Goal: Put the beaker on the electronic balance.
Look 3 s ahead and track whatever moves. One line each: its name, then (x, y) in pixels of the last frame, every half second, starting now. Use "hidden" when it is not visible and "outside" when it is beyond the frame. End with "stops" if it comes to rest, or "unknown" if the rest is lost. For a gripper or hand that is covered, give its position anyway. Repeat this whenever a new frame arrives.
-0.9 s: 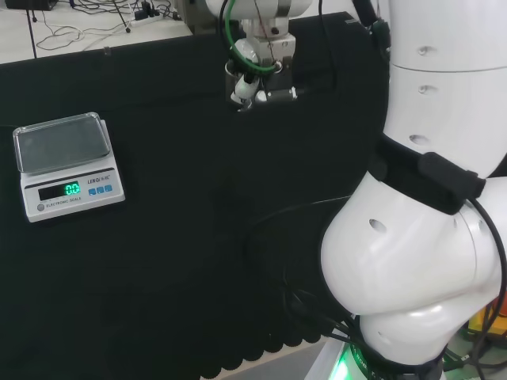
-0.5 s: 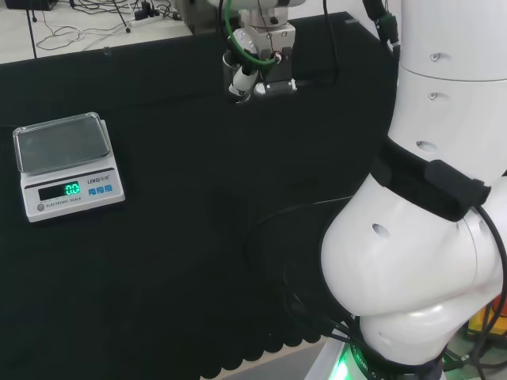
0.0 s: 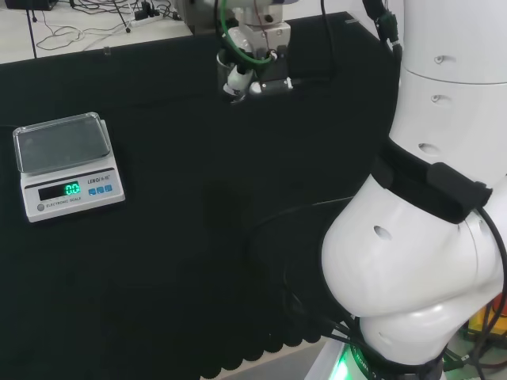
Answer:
clear glass beaker: (234, 77) (192, 78) (141, 86) (97, 106) (81, 119) (72, 126) (67, 127)
robot's hand: (227, 83) (188, 83) (134, 90) (88, 111) (72, 125) (61, 129) (62, 134)

